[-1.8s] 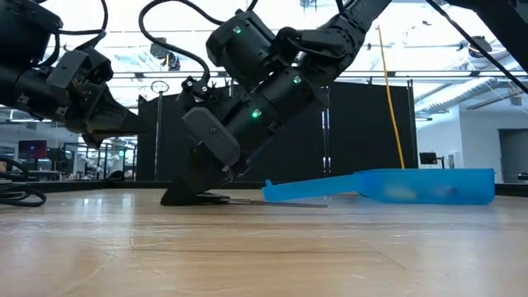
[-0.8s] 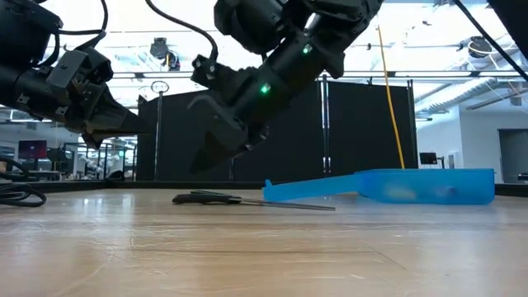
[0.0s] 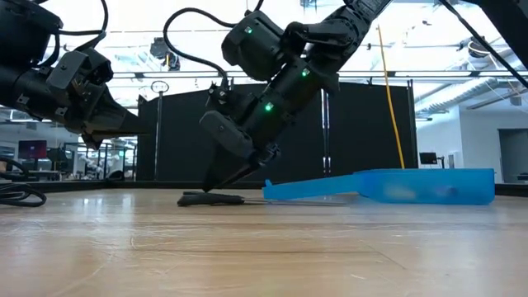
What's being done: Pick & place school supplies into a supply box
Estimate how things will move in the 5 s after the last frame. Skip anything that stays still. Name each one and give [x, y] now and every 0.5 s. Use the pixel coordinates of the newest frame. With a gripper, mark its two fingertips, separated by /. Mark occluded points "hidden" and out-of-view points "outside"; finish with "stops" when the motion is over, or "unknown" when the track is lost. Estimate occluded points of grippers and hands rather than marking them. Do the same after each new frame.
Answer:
black-handled scissors: [244, 200] [244, 200] [244, 200] [238, 200] [238, 201] [245, 187] [260, 152] [300, 138] [349, 154] [393, 170] [413, 186]
robot's right gripper: [204, 191]/[214, 190] [203, 193]/[213, 192] [205, 202]/[214, 202] [202, 217]/[202, 217] [197, 207]/[197, 207] [194, 186]/[194, 186] [212, 148]/[212, 148] [275, 131]/[275, 131] [340, 138]/[340, 138] [381, 168]/[381, 168] [396, 180]/[398, 180]

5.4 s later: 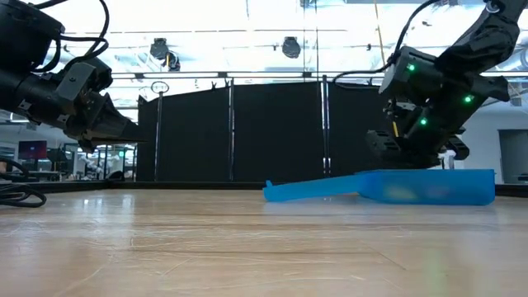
robot's left gripper: [150, 136]/[150, 135] [157, 109]/[156, 108] [143, 28]/[140, 25] [120, 4]/[116, 0] [112, 13]/[108, 10] [123, 57]/[121, 55] [133, 82]/[132, 80] stops
robot's right gripper: [388, 179]/[395, 179] [331, 118]/[335, 121] [352, 18]/[351, 25] outside outside [427, 48]/[424, 52] [420, 91]/[418, 93] [414, 65]/[412, 70] stops

